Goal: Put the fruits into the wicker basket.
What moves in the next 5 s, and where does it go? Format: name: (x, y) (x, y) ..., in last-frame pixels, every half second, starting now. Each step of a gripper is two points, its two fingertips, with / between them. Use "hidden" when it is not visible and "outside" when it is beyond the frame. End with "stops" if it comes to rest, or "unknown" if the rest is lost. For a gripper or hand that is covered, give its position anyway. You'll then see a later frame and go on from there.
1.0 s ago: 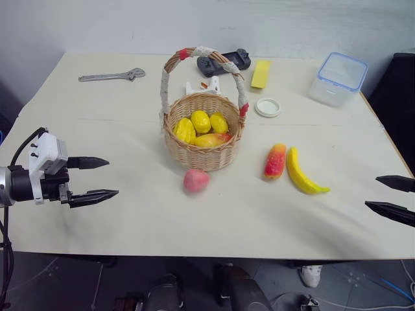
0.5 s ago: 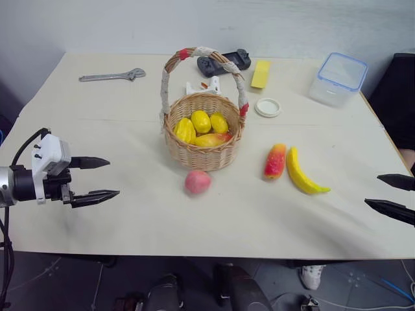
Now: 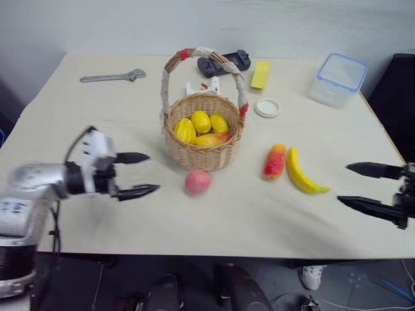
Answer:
pink peach: (198, 182) (199, 180) (191, 165) (173, 128) (200, 124) (186, 130) (183, 130) (179, 129) (177, 129) stops
red and yellow mango: (275, 161) (276, 161) (277, 162) (283, 163) (280, 163) (275, 161) (272, 160) (268, 157) (260, 156) (249, 155) (208, 128)
yellow banana: (301, 176) (302, 176) (303, 177) (307, 179) (305, 178) (301, 176) hidden hidden hidden (292, 170) hidden
wicker basket: (204, 123) (206, 123) (208, 123) (214, 123) (209, 122) (204, 123) (202, 123) (198, 122) (196, 122) stops
left gripper: (150, 157)/(161, 186) (185, 166)/(200, 186) (188, 156)/(204, 173) (172, 127)/(186, 143) (198, 117)/(213, 135) (171, 114)/(180, 143) (172, 126)/(175, 160) (179, 129)/(181, 164) (181, 128)/(183, 163) (170, 118)/(178, 152) (173, 115)/(183, 149)
right gripper: (346, 167)/(337, 197) (296, 164)/(291, 206) (289, 158)/(281, 199) (287, 153)/(278, 191) (293, 146)/(278, 179) (324, 181)/(303, 206) (318, 174)/(296, 191) (288, 161)/(266, 172) (265, 155)/(247, 160) (257, 155)/(243, 167) (216, 125)/(200, 138)

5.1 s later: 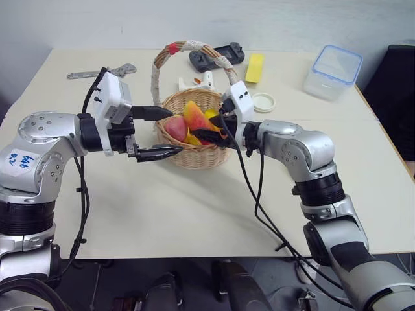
pink peach: (176, 128) (185, 128) (175, 130) (180, 130) (176, 130) (174, 129) (171, 128) (171, 127) (168, 126) (190, 121) (260, 126)
red and yellow mango: (200, 122) (213, 126) (197, 127) (202, 127) (198, 127) (196, 126) (195, 125) (197, 121) (195, 122) (220, 114) (293, 126)
yellow banana: hidden (306, 173) (296, 170) (300, 172) (300, 171) (244, 136) (185, 109) (180, 124) (177, 123) (202, 117) (273, 125)
wicker basket: (196, 120) (207, 121) (195, 123) (200, 123) (196, 123) (193, 121) (190, 119) (191, 120) (190, 120) (214, 115) (285, 127)
left gripper: (174, 114)/(184, 149) (184, 119)/(191, 153) (189, 120)/(194, 154) (198, 125)/(200, 161) (199, 124)/(202, 160) (188, 116)/(194, 152) (179, 110)/(187, 146) (179, 108)/(188, 143) (180, 101)/(190, 135) (184, 102)/(195, 137) (195, 105)/(203, 138)
right gripper: (208, 119)/(191, 132) (296, 155)/(278, 172) (361, 181)/(342, 198) (305, 163)/(287, 174) (302, 168)/(289, 174) (247, 135)/(234, 143) (193, 106)/(181, 115) (224, 106)/(212, 118) (235, 101)/(222, 108) (251, 92)/(240, 97) (327, 115)/(316, 118)

